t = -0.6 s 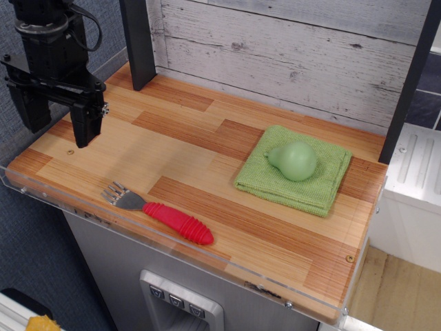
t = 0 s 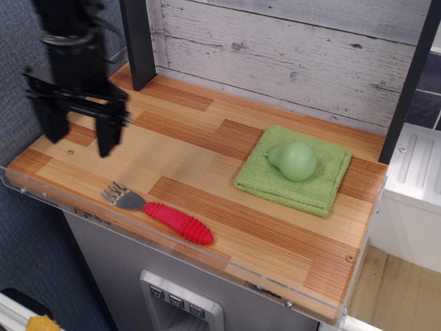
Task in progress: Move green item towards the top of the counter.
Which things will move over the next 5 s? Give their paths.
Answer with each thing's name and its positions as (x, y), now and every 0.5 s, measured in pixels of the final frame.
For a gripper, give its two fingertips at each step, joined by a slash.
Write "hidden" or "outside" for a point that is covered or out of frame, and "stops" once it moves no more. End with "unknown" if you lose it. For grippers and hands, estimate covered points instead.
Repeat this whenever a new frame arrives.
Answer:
green toy pear: (294, 161) (294, 161) (294, 161) (294, 161) (294, 161) (294, 160) (297, 157) (296, 154) (290, 154) (274, 123) (235, 108)
folded green cloth: (294, 170) (294, 170) (294, 170) (294, 170) (294, 170) (294, 170) (294, 170) (292, 169) (289, 168) (283, 167) (283, 167)
black robot gripper: (59, 139)/(108, 153) (136, 144)/(189, 143) (213, 148)/(271, 134) (250, 162)/(299, 143) (277, 171)/(319, 149) (286, 171)/(325, 149) (288, 173)/(326, 151) (282, 175)/(320, 154) (274, 174)/(312, 155) (257, 144)/(297, 127) (220, 128)/(258, 110)

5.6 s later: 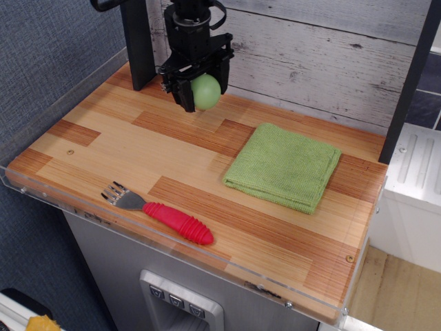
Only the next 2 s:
green toy pear: (201, 92) (195, 95) (192, 99) (192, 99) (195, 94)
black robot gripper: (189, 112)/(222, 93) (183, 114)/(215, 95) (181, 117)/(212, 99) (178, 111)/(212, 93) (178, 99)/(212, 80)

